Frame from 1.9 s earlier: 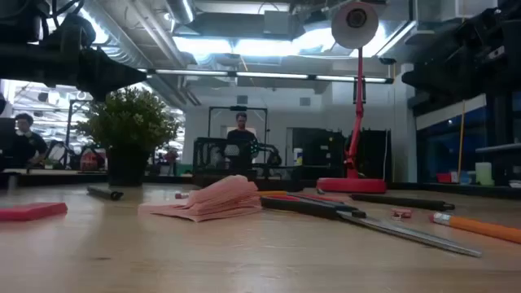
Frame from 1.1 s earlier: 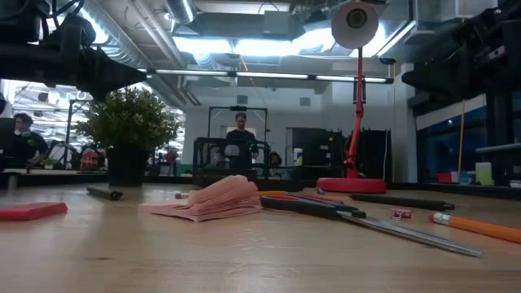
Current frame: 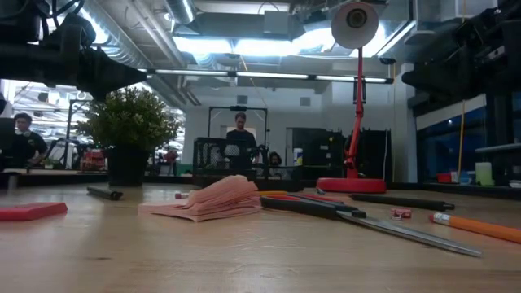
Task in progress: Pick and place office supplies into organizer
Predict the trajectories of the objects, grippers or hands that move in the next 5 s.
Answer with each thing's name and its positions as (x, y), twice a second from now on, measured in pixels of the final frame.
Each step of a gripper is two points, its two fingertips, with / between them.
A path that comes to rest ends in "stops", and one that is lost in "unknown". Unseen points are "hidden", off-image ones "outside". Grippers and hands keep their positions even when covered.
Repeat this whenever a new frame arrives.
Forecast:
robot's left gripper: (146, 78)/(146, 78) (146, 78)/(146, 78) (146, 78)/(146, 78) (146, 78)/(146, 78) (146, 78)/(146, 78) (146, 78)/(146, 78) (143, 72)/(143, 72) (149, 65)/(149, 65) (160, 64)/(160, 64) (164, 75)/(163, 75) (164, 77)/(164, 77)
robot's right gripper: (402, 72)/(400, 73) (402, 72)/(400, 73) (402, 72)/(400, 73) (402, 72)/(400, 73) (402, 72)/(400, 73) (402, 72)/(400, 73) (401, 64)/(400, 65) (379, 75)/(379, 75) (360, 68)/(360, 68) (360, 75)/(360, 75) (375, 96)/(375, 96)

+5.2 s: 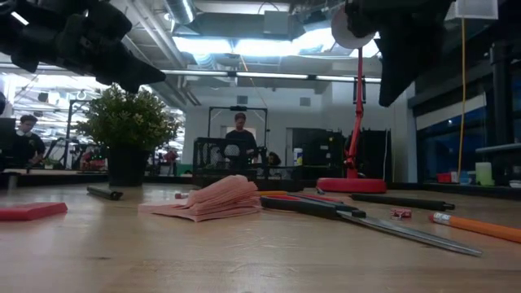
black pen: (402, 202) (402, 202) (402, 202) (402, 202) (402, 202) (402, 202) (402, 202) (402, 202) (402, 201) (386, 177) (357, 140)
robot's right gripper: (383, 104)/(383, 104) (379, 113)/(382, 114) (374, 129)/(384, 130) (372, 155)/(384, 153) (377, 187)/(389, 183) (374, 197)/(387, 195) (383, 208)/(396, 205) (386, 203)/(390, 203) (384, 202)/(387, 202) (369, 176)/(371, 176) (351, 135)/(353, 136)

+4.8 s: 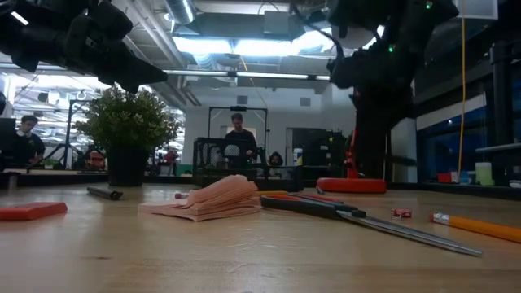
black pen: (370, 154) (336, 118) (287, 61) (254, 47) (233, 53) (225, 64) (233, 79) (229, 97) (225, 111) (223, 125) (221, 138)
robot's left gripper: (166, 77)/(166, 77) (170, 62)/(170, 62) (169, 49)/(169, 49) (165, 41)/(165, 40) stops
robot's right gripper: (355, 148)/(357, 148) (328, 112)/(329, 113) (276, 50)/(277, 51) (246, 39)/(247, 41) (226, 43)/(228, 44) (219, 51)/(221, 53) (232, 73)/(234, 74) (228, 88)/(231, 89) (216, 107)/(218, 108) (217, 125)/(219, 125) (217, 128)/(220, 128)

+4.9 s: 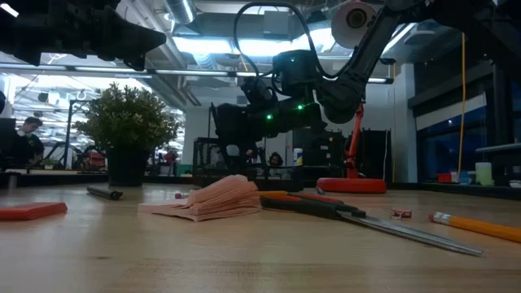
black pen: (221, 135) (221, 149) (221, 164) stops
robot's left gripper: (164, 39)/(164, 38) (164, 38)/(164, 38) (164, 38)/(164, 38) (164, 40)/(164, 40) (157, 54)/(157, 54) (154, 73)/(154, 73) (133, 97)/(133, 97) (125, 110)/(113, 109) (104, 152)/(88, 155) (111, 173)/(97, 175) (102, 191)/(88, 193)
robot's right gripper: (217, 128)/(219, 128) (214, 128)/(222, 128) (209, 90)/(218, 91) (254, 41)/(259, 45) (304, 29)/(304, 30) (317, 49)/(317, 49) (317, 56)/(317, 57) (317, 54)/(317, 54) (316, 50)/(316, 50) (316, 54)/(316, 54) (315, 59)/(315, 59)

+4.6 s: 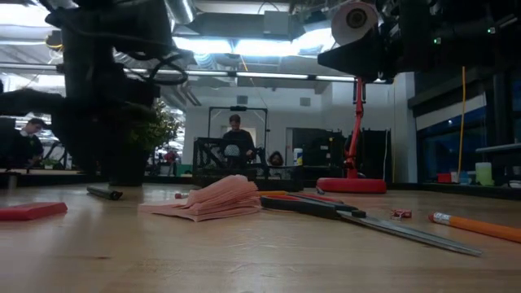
black pen: (104, 193) (102, 193) (100, 192) (109, 171) (132, 117) (152, 65) (175, 49) (183, 49) (189, 58) (201, 75) (214, 94)
robot's left gripper: (107, 176)/(93, 178) (102, 195)/(87, 197) (93, 199)/(86, 200) (107, 187)/(104, 187) (129, 125)/(127, 125) (151, 61)/(149, 61) (178, 43)/(177, 42) (184, 52)/(184, 52) (190, 58)/(190, 57) (214, 74)/(215, 73) (226, 86)/(226, 86)
robot's right gripper: (316, 54)/(316, 54) (315, 59)/(315, 59) (315, 59)/(315, 59) (315, 60)/(315, 60) (315, 62)/(315, 62) stops

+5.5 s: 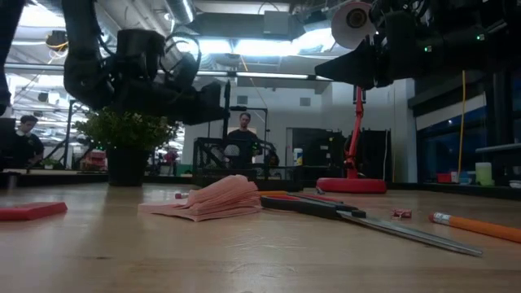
black pen: (226, 112) (228, 122) (229, 122) (226, 142) (219, 154) stops
robot's left gripper: (227, 115)/(228, 114) (229, 127)/(230, 127) (230, 122)/(231, 122) (227, 122)/(232, 122) (228, 110)/(233, 110) (232, 67)/(235, 66) (213, 57)/(213, 57) (181, 68)/(181, 68) (174, 79)/(174, 79) stops
robot's right gripper: (314, 66)/(314, 66) (314, 66)/(314, 66) (314, 66)/(314, 66) (314, 66)/(314, 66) (314, 68)/(314, 68) (314, 68)/(314, 68) (314, 71)/(314, 71) (314, 84)/(314, 85) (316, 119)/(322, 122) (333, 155)/(342, 154) (322, 183)/(333, 183)

